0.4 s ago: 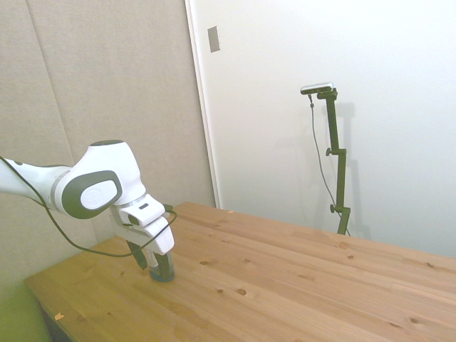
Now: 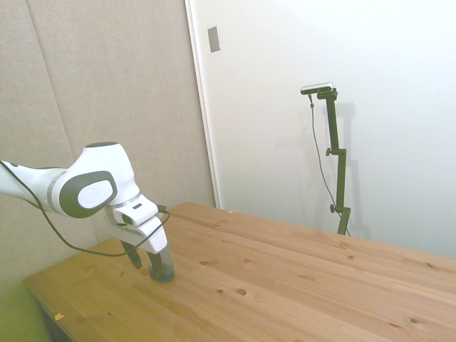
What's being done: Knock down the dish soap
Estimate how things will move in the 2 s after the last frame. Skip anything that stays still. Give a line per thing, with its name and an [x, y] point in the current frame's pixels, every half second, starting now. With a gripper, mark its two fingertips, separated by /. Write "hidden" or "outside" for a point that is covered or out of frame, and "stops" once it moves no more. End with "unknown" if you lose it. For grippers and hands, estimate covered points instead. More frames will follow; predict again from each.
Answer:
clear dish soap bottle with blue liquid: [157, 245] [157, 245] [157, 245] [166, 241] [171, 239]
robot gripper: [138, 267]/[158, 276] [127, 256]/[138, 264] [133, 247]/[135, 248] [153, 237]/[156, 237] [165, 230]/[168, 231]

